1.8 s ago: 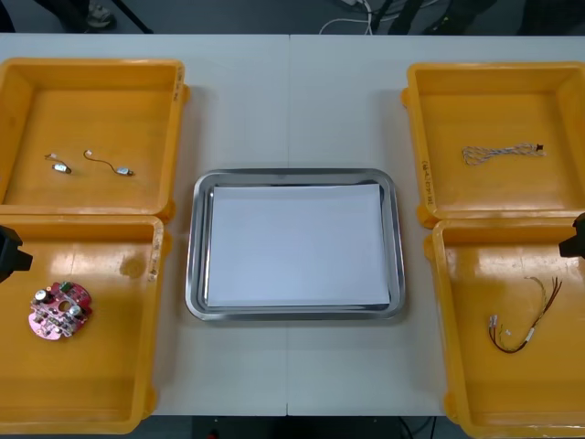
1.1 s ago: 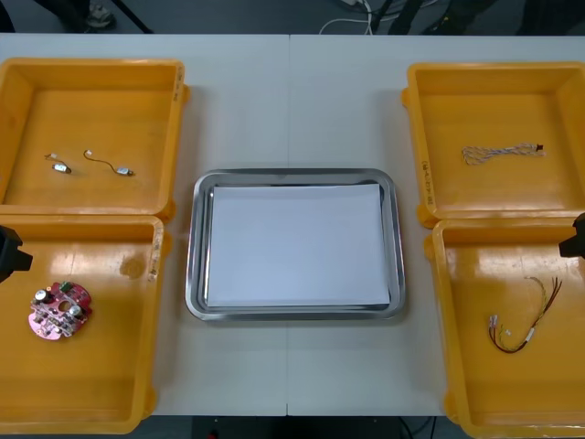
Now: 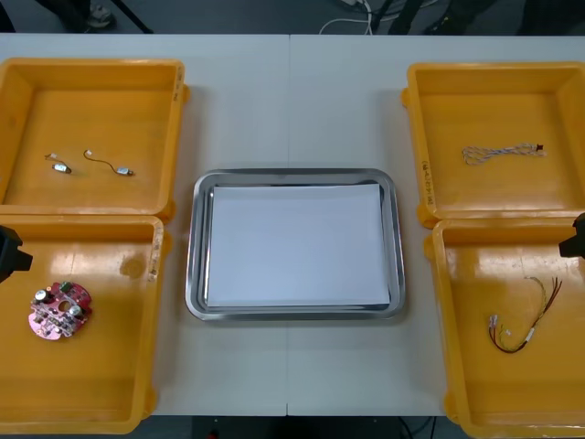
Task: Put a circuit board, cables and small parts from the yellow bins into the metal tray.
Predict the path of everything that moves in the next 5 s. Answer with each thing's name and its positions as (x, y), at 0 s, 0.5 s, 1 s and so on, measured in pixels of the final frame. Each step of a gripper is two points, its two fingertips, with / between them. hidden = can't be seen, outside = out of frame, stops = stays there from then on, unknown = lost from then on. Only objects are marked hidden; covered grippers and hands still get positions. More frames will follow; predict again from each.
robot's left gripper: (29, 264)/outside (29, 264)/outside (29, 264)/outside (29, 264)/outside (29, 264)/outside (29, 264)/outside (28, 267)/outside (24, 265)/outside (16, 260)/outside (16, 255)/outside (31, 255)/(4, 240)
robot's right gripper: (561, 252)/outside (561, 252)/outside (561, 252)/outside (561, 252)/outside (561, 252)/outside (566, 243)/outside (572, 240)/outside (569, 261)/outside (551, 288)/outside (541, 314)/(574, 330) (536, 314)/(565, 334)

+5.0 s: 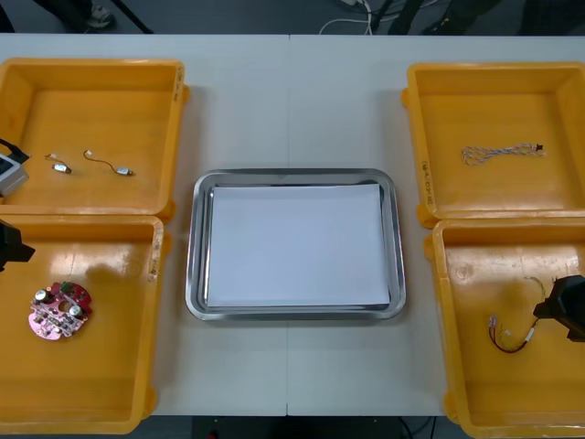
round red circuit board: (60, 311) (60, 311) (60, 311) (60, 311) (60, 311) (60, 311) (60, 311) (59, 311) (57, 313) (48, 299) (38, 286)
red, black and yellow wire harness: (526, 316) (526, 316) (526, 316) (526, 316) (528, 315) (534, 311) (539, 307) (552, 299) (573, 285) (556, 265) (540, 245)
robot's left gripper: (31, 255)/(4, 240) (44, 265)/(22, 247) (65, 278)/(45, 260) (64, 292)/(44, 274) (68, 292)/(48, 274) (74, 296)/(54, 278) (77, 295)/(57, 278) (72, 293)/(65, 287) (69, 291)/(65, 288) (34, 287)/(30, 284) (8, 268)/(4, 265)
robot's right gripper: (536, 314)/(565, 334) (531, 313)/(559, 336) (517, 320)/(544, 342) (509, 323)/(535, 344) (519, 331)/(525, 336) (523, 334)/(524, 334) (538, 322)/(539, 323) (562, 314)/(563, 314) outside outside (580, 271)/(580, 271)

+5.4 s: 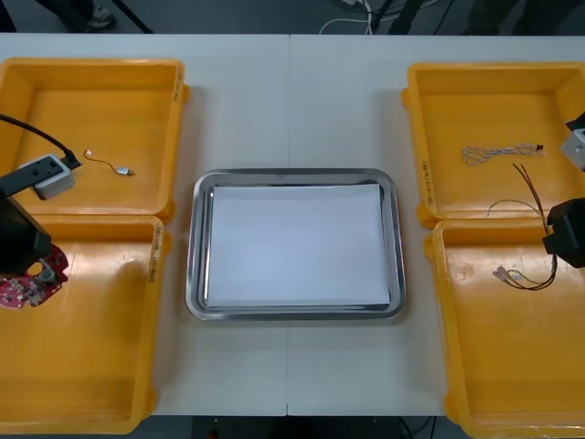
round red circuit board: (31, 275) (86, 263) (141, 251) (183, 253) (217, 258) (235, 265) (239, 275) (240, 279) stops
red, black and yellow wire harness: (526, 229) (498, 223) (469, 217) (455, 219) (442, 226) (436, 232) (439, 233) (439, 233) (439, 231) (440, 230) (435, 231)
robot's left gripper: (43, 251)/(38, 247) (95, 222)/(90, 219) (148, 222)/(143, 218) (186, 234)/(181, 231) (228, 230)/(224, 227) (242, 241)/(238, 238) (249, 251)/(245, 248) (245, 253)/(242, 250) (246, 257)/(242, 254) (248, 260)/(238, 251) (251, 263)/(230, 246)
robot's right gripper: (548, 247)/(548, 247) (513, 235)/(514, 235) (485, 224)/(485, 224) (475, 223)/(476, 223) (458, 234)/(459, 234) stops

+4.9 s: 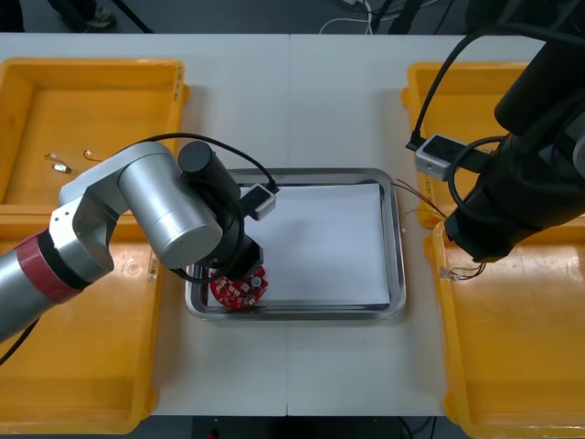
red, black and yellow wire harness: (440, 230) (414, 234) (382, 239) (358, 248) (339, 262) (332, 273) stops
robot's left gripper: (251, 263)/(231, 246) (245, 264)/(224, 246) (221, 238)/(197, 222) (169, 198)/(142, 183) (124, 171)/(94, 162) (65, 157)/(34, 146) (36, 142)/(3, 136) (32, 143)/(0, 137) (31, 146)/(0, 140) (40, 152)/(11, 148) (58, 158)/(30, 154)
robot's right gripper: (462, 235)/(462, 235) (432, 241)/(433, 240) (404, 239)/(404, 238) (386, 246)/(386, 245) (354, 255)/(354, 254) (349, 264)/(349, 263) (351, 266)/(351, 266) (348, 273)/(347, 257) (347, 278)/(346, 248) (359, 275)/(358, 245) (382, 232)/(387, 202)

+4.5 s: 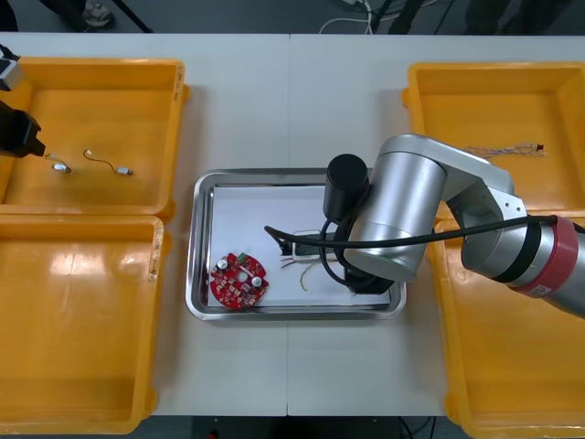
robot's left gripper: (40, 152)/(11, 148) (58, 158)/(30, 154) (67, 170)/(40, 166) (71, 170)/(44, 166) (73, 173)/(46, 170) (77, 172)/(51, 169) (72, 171)/(59, 169) (72, 171)/(60, 169) (69, 176)/(56, 174) (43, 165)/(29, 162) (36, 146)/(21, 140)
robot's right gripper: (359, 275)/(358, 245) (382, 232)/(387, 202) (428, 169)/(442, 142) (501, 133)/(526, 113) (535, 134)/(567, 121) (528, 130)/(563, 129) (519, 126)/(552, 130) (513, 121)/(541, 134) (507, 134)/(530, 152) (501, 129)/(518, 150) (498, 128)/(514, 149)

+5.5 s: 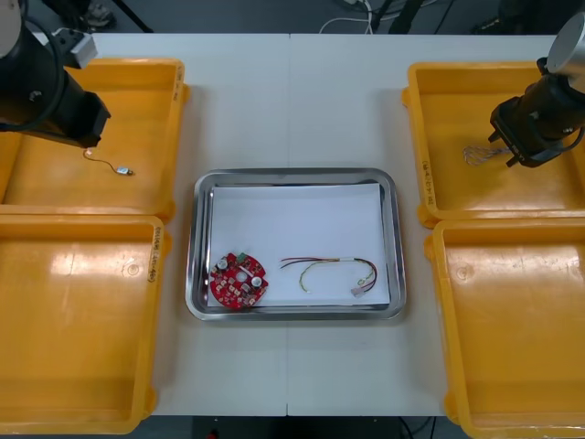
white twisted cable bundle: (504, 154) (504, 154) (504, 154) (504, 154) (505, 156) (505, 151) (518, 133) (534, 112) (503, 103) (459, 105) (407, 139)
robot's left gripper: (91, 140)/(75, 136) (155, 162)/(140, 159) (209, 184)/(195, 180) (228, 200)/(215, 196) (239, 206)/(226, 203) (245, 209)/(220, 203) (246, 208)/(221, 202) (245, 208)/(218, 201) (236, 195)/(208, 189) (192, 172)/(160, 169) (145, 146)/(113, 143)
robot's right gripper: (493, 143)/(508, 164) (489, 141)/(503, 162) (487, 149)/(500, 171) (485, 151)/(497, 172) (488, 159)/(488, 159) (492, 148)/(492, 148) (510, 132)/(510, 133) (528, 116)/(528, 116) (519, 82)/(520, 82) (459, 93)/(459, 93) (412, 140)/(412, 140)

